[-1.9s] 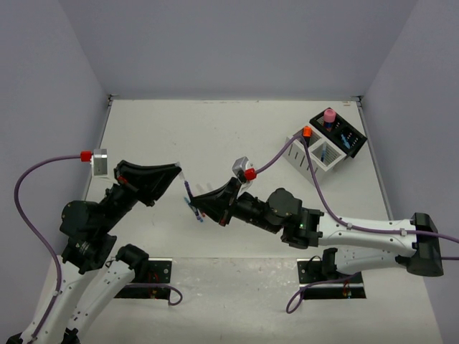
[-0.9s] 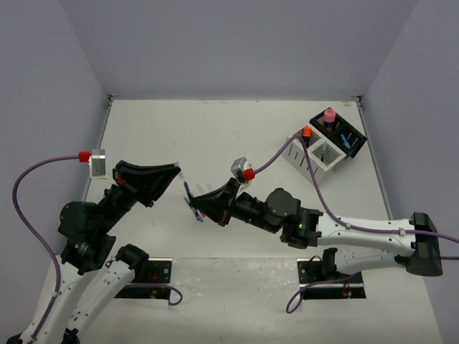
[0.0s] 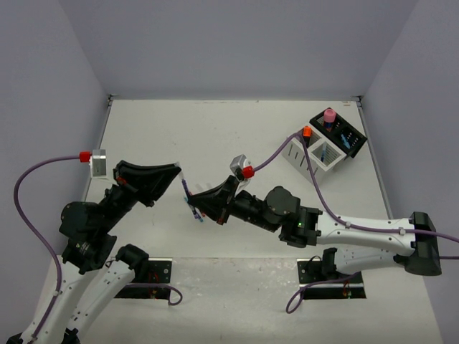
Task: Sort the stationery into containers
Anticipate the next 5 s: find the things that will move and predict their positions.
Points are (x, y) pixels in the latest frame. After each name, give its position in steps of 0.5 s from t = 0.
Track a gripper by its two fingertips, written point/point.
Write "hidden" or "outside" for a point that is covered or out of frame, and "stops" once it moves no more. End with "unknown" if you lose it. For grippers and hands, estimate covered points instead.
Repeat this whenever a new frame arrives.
purple pen: (189, 197) (187, 192) (184, 187) (182, 181) (180, 181) (180, 183) (179, 187) (177, 196) stops
clear pen cap: (179, 170) (178, 166) (177, 162) (176, 157) (174, 158) (174, 159) (172, 165) (167, 178) (168, 178) (168, 180) hidden
robot's left gripper: (178, 165)/(178, 166) (177, 165)/(177, 166) (175, 162)/(176, 165) (178, 165)/(182, 172) (182, 171)/(182, 171) (183, 174)/(183, 174) (176, 159)/(185, 186) (173, 160)/(179, 178) (171, 165)/(174, 176) (171, 164)/(174, 175) (174, 167)/(175, 170)
robot's right gripper: (189, 199)/(190, 198) (185, 192)/(186, 191) (183, 188)/(183, 187) (182, 183)/(182, 182) (180, 184)/(181, 183) (172, 193)/(172, 192) (170, 195)/(171, 194) (171, 208)/(172, 206) stops

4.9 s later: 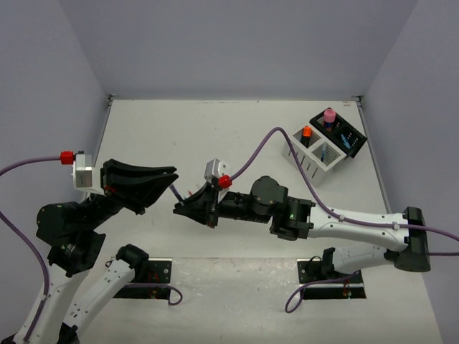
purple pen: (179, 198) (176, 190) (172, 177) (167, 163) (179, 191) (191, 220) (190, 230) (183, 229) (180, 209) (182, 189) (185, 185)
clear pen cap: hidden hidden hidden (157, 145) (165, 176) (174, 210) (171, 221) (163, 220) hidden hidden hidden
robot's left gripper: (174, 167)/(175, 171) (173, 161)/(174, 164) (158, 147)/(159, 150) (171, 157)/(173, 160) (158, 165)/(166, 199) (173, 211)/(170, 226) (171, 215)/(167, 235) (171, 218)/(170, 223) (171, 194)/(171, 198) (177, 159)/(178, 161) (190, 153)/(190, 155)
robot's right gripper: (174, 209)/(174, 207) (174, 201)/(174, 200) (156, 183)/(157, 181) (162, 175)/(162, 173) (179, 200)/(179, 198) (193, 246)/(192, 244) (186, 243)/(184, 241) (180, 242)/(178, 241) (176, 224)/(175, 222) (175, 200)/(175, 198) (177, 194)/(178, 193)

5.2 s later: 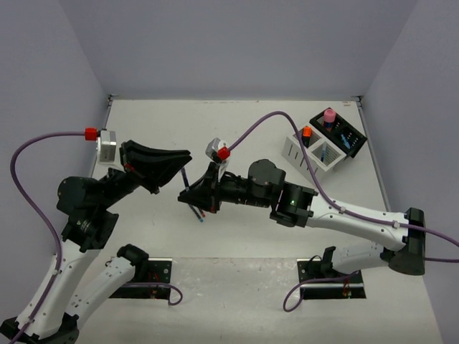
purple pen: (186, 185) (186, 191) (195, 171) (194, 182) (194, 195) (193, 195) (192, 191) (186, 186) (200, 171) (326, 145) hidden
clear pen cap: hidden hidden (196, 152) (194, 164) (192, 177) (188, 177) (184, 173) (186, 168) (200, 152) (338, 133) hidden
robot's left gripper: (191, 155)/(191, 156) (191, 166)/(191, 167) (189, 164)/(192, 173) (179, 160)/(182, 175) (195, 167)/(195, 174) (197, 171)/(197, 171) (187, 165)/(187, 165) (192, 161)/(193, 162) (157, 122)/(175, 138) (144, 169)/(169, 173) (154, 181)/(178, 188)
robot's right gripper: (179, 194)/(180, 192) (179, 203)/(179, 201) (183, 186)/(183, 184) (184, 204)/(184, 202) (186, 211)/(186, 209) (186, 210)/(186, 208) (187, 200)/(187, 199) (177, 199)/(177, 197) (191, 182)/(192, 181) (317, 148)/(318, 149) (335, 148)/(337, 149)

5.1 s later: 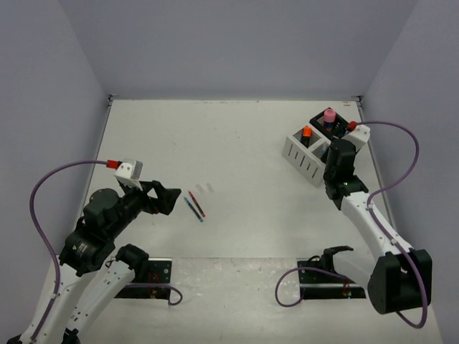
blue pen: (193, 209) (193, 209) (193, 209) (193, 209) (193, 209) (193, 209) (193, 209) (192, 210) (221, 198) (257, 181) (273, 176)
robot's left gripper: (155, 183)/(179, 189) (158, 183)/(181, 190) (158, 182)/(182, 189) (142, 180)/(169, 176) (130, 181)/(155, 175) (131, 181)/(156, 175) (122, 183)/(146, 177) (123, 183)/(147, 176) (127, 179)/(152, 170) (174, 183)/(195, 172) (194, 187)/(204, 180)
robot's right gripper: (334, 147)/(335, 147) (326, 148)/(329, 149) (323, 149)/(329, 151) (244, 158)/(253, 155) (195, 193)/(201, 191) (190, 206)/(193, 204) (189, 208)/(192, 206) (189, 209)/(191, 207) (196, 202)/(197, 202) (268, 168)/(269, 168) (273, 171)/(274, 171)

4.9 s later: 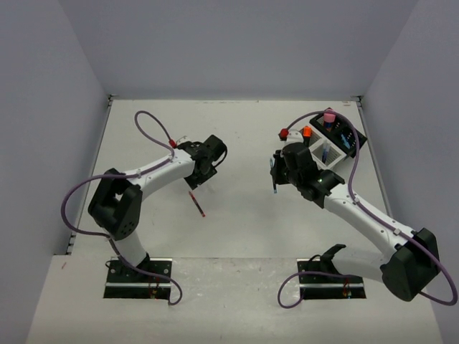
blue pen: (273, 176) (273, 176) (271, 176) (267, 176) (241, 191) (214, 208) (202, 214) (202, 212) (202, 209) (200, 200) (199, 195)
clear pen cap: (200, 188) (200, 188) (200, 188) (199, 188) (197, 186) (195, 185) (194, 184) (194, 183) (195, 183) (195, 178) (193, 175)
robot's left gripper: (194, 184)/(205, 176) (193, 191)/(201, 185) (195, 190)/(199, 187) (195, 187)/(196, 186) (192, 153)/(193, 153) (195, 180)/(195, 181) (193, 182)/(193, 183) (194, 182)/(194, 183) (195, 181)/(195, 182) (195, 177)/(195, 178) (194, 171)/(196, 175)
robot's right gripper: (273, 171)/(274, 171) (273, 171)/(274, 171) (272, 171)/(273, 171) (266, 172)/(267, 172) (229, 200)/(229, 199) (204, 212)/(204, 211) (200, 213)/(200, 212) (200, 210)/(200, 209) (200, 205)/(200, 204) (199, 198)/(199, 197) (197, 192)/(198, 191)

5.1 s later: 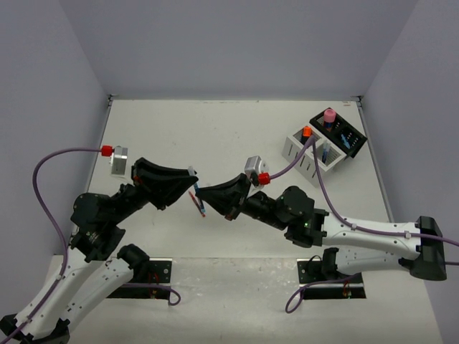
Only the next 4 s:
blue pen: (199, 195) (196, 192) (196, 188) (195, 193) (195, 193) (197, 200) (199, 216) (199, 216) (196, 192)
clear pen cap: (192, 174) (190, 173) (189, 167) (189, 172) (189, 172) (190, 182) (189, 201) (189, 201) (189, 173)
robot's left gripper: (195, 171)/(196, 175) (194, 171)/(196, 177) (197, 177)/(197, 178) (196, 183)/(196, 185) (195, 171)/(197, 190) (179, 158)/(185, 185) (194, 183)/(193, 196) (195, 195)/(195, 199) (195, 168)/(196, 171)
robot's right gripper: (197, 192)/(197, 191) (195, 189)/(195, 188) (194, 185)/(195, 184) (188, 199)/(191, 190) (184, 198)/(184, 196) (189, 208)/(189, 205) (192, 224)/(192, 222) (193, 225)/(192, 222) (190, 201)/(191, 199)

